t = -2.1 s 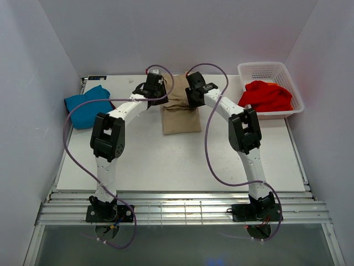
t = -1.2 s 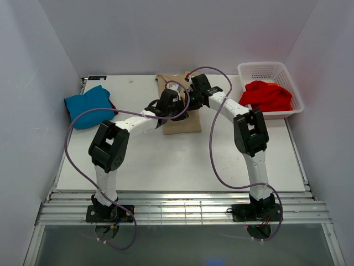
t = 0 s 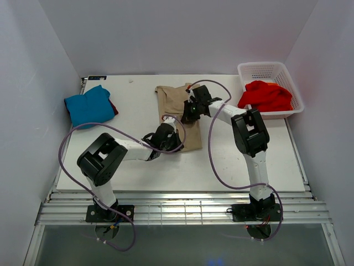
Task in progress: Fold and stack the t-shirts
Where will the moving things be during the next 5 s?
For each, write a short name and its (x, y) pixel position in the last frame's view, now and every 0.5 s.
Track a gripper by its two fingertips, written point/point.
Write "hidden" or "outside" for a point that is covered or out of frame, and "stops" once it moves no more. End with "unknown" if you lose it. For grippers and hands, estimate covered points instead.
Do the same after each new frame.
tan t-shirt: (180, 118) (180, 131) (180, 134) (180, 134) (180, 134) (182, 138) (185, 143) (187, 138) (189, 132) (188, 126) (187, 116)
robot's left gripper: (183, 147)/(183, 147) (179, 164)/(179, 164) (158, 150)/(176, 151) (150, 168)/(167, 168) (154, 167)/(170, 167) (166, 166)/(166, 166) (163, 174)/(163, 174) (168, 150)/(168, 150) (171, 136)/(171, 136) (175, 126)/(175, 126) (173, 111)/(176, 111)
robot's right gripper: (182, 121)/(182, 121) (186, 115)/(188, 114) (195, 160)/(206, 156) (195, 166)/(206, 163) (190, 164)/(200, 161) (192, 166)/(192, 166) (195, 178)/(195, 178) (195, 159)/(196, 158) (199, 141)/(200, 141) (202, 132)/(203, 132) (200, 110)/(206, 109)

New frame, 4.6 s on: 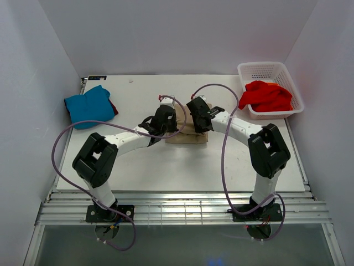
tan t-shirt: (188, 124) (187, 114) (187, 111) stops
robot's left gripper: (175, 123)/(175, 123) (167, 102)/(176, 101) (169, 99)/(173, 98) (187, 114)/(187, 114) (188, 119)/(189, 119) (189, 119)/(189, 119) (181, 117)/(189, 117) (156, 108)/(170, 104) (164, 118)/(173, 112) (169, 117)/(177, 111) (178, 114)/(186, 109)
robot's right gripper: (202, 129)/(202, 129) (199, 101)/(211, 100) (202, 100)/(202, 100) (188, 106)/(188, 106) (185, 100)/(186, 100) (187, 89)/(187, 89) (193, 101)/(193, 101) (192, 116)/(192, 116) stops

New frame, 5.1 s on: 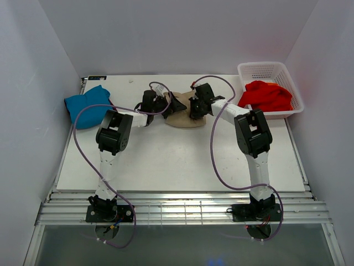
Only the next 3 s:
tan t-shirt: (186, 109) (189, 109) (165, 106) (136, 96) (105, 89) (97, 93) (93, 98)
robot's left gripper: (178, 113)/(187, 108) (184, 111)/(184, 111) (154, 108)/(155, 107) (122, 86)/(123, 85) (92, 82)/(94, 82) (83, 83)/(85, 82) (78, 103)/(80, 102)
robot's right gripper: (190, 116)/(191, 116) (189, 118)/(190, 118) (192, 123)/(192, 123) (196, 131)/(197, 131) (197, 135)/(198, 135) (196, 137)/(197, 137) (195, 138)/(195, 137)

